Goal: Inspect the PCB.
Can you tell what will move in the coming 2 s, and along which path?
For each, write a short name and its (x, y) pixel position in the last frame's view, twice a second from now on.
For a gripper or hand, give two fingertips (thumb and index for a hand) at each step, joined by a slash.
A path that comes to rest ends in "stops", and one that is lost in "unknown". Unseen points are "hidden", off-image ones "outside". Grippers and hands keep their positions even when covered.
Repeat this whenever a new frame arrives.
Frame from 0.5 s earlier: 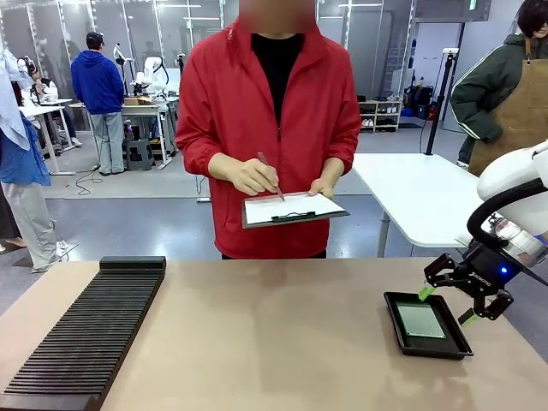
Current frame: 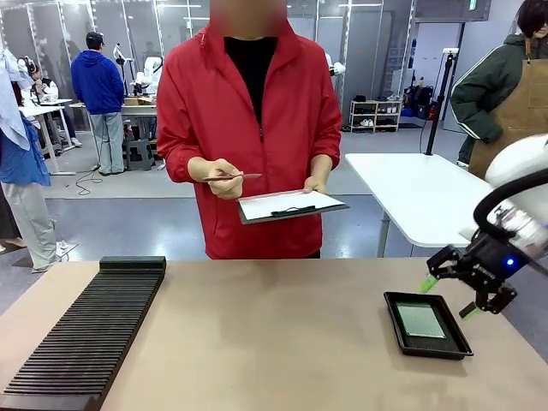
red pen: (232, 177) (231, 182) (261, 186) (278, 195) (288, 204)
hand on the left: (240, 174)/(241, 180) (239, 179)/(239, 186) (268, 183)/(267, 193) (285, 191)/(278, 199) (287, 194)/(275, 202)
hand on the right: (306, 191)/(310, 201) (304, 193)/(308, 203) (314, 195)/(319, 205) (320, 193)/(320, 204) (323, 196)/(323, 207)
robot's right gripper: (460, 317)/(424, 291) (515, 283)/(484, 238) outside outside outside

